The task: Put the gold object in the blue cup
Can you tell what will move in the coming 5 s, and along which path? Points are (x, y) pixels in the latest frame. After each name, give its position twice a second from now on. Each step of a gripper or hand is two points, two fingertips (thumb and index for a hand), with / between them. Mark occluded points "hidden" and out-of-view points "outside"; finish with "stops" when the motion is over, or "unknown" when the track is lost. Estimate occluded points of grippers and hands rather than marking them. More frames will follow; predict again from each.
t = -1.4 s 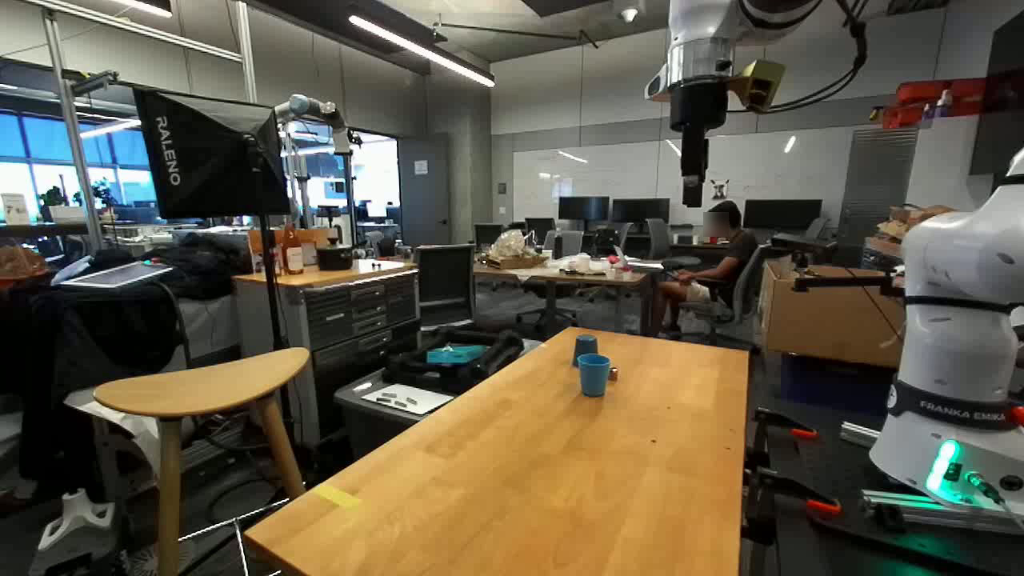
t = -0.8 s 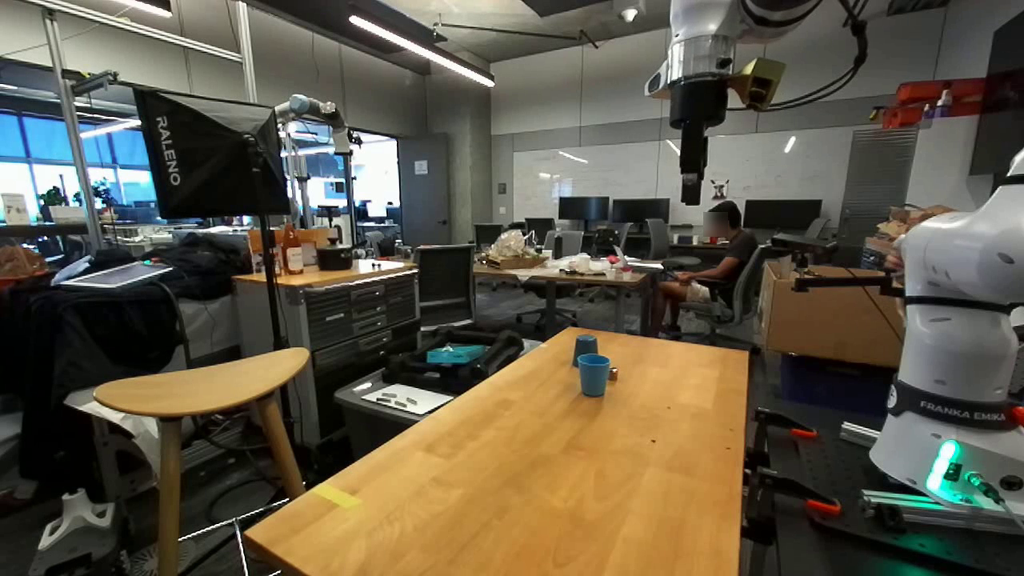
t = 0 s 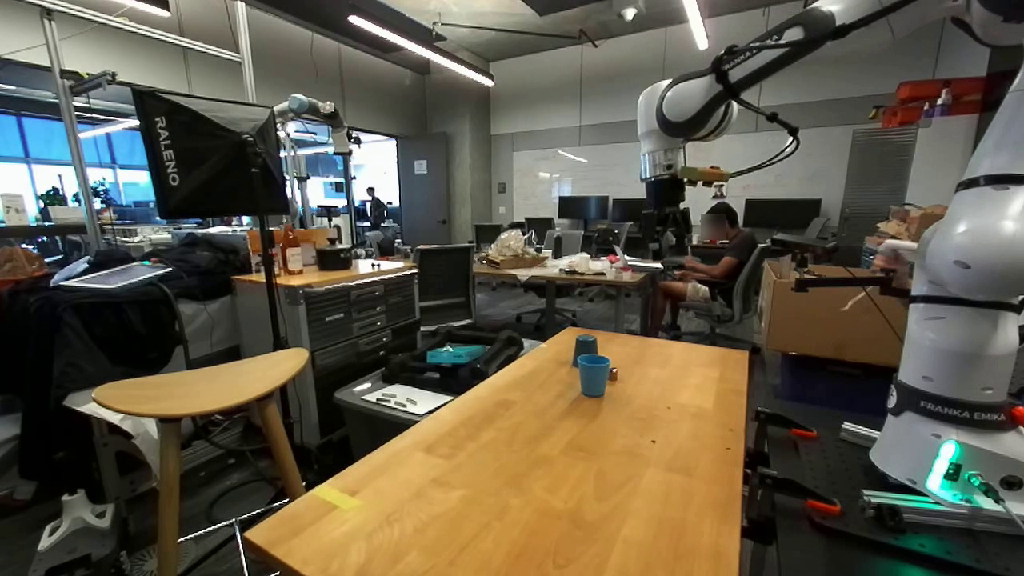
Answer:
small gold object: (613, 373) (613, 373) (613, 373) (613, 373) (613, 373) (613, 373) (615, 373) (617, 374) (610, 367) (600, 358) (592, 350)
human hand: (882, 245)/(870, 246) (857, 267)/(846, 270) (832, 290)/(822, 294) (818, 308)/(809, 312) (813, 317)/(803, 322) (813, 315)/(803, 320) (814, 318)/(805, 323) (816, 321)/(806, 326) (822, 309)/(812, 314) (830, 292)/(819, 298) (836, 279)/(825, 286)
gripper: (681, 255)/(660, 261) (664, 300)/(636, 309) (645, 321)/(613, 328) (637, 337)/(605, 343) (635, 364)/(602, 371) (636, 370)/(604, 376) (631, 372)/(610, 376) (630, 373)/(609, 377) (624, 376)/(611, 378) (619, 378)/(606, 379) (598, 359)/(586, 360)

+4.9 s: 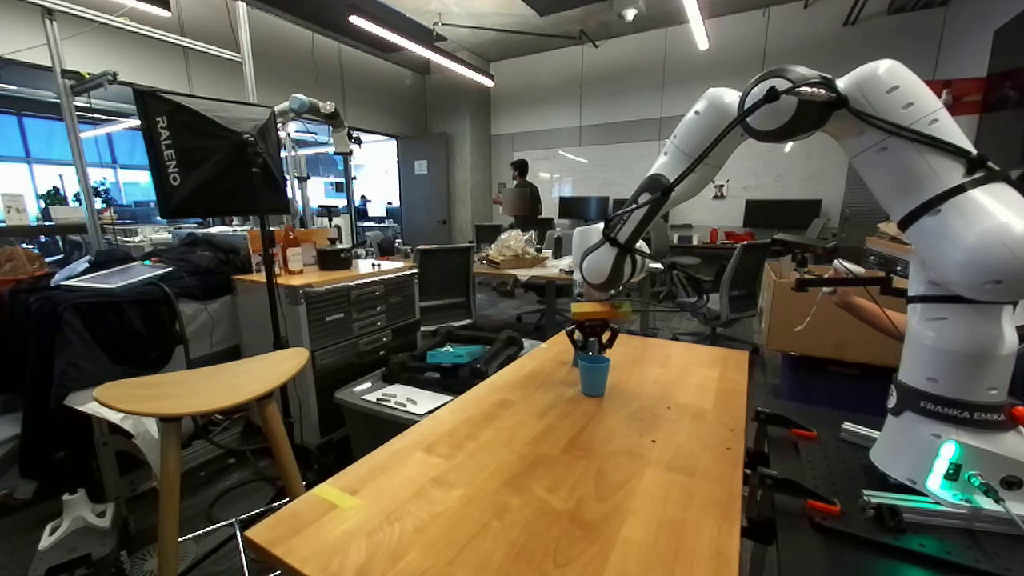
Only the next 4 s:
human hand: (837, 278)/(826, 285) (831, 285)/(820, 291) (826, 292)/(815, 297) (821, 299)/(810, 304) (821, 299)/(810, 304) (834, 276)/(823, 282) (854, 249)/(842, 254) (867, 235)/(854, 239) (872, 234)/(859, 238)
gripper: (600, 364)/(588, 364) (593, 341)/(582, 342) (594, 354)/(582, 355) (605, 364)/(593, 366) (611, 369)/(595, 372) (602, 371)/(601, 371) (592, 342)/(588, 342) (599, 299)/(584, 300) (631, 277)/(601, 284)

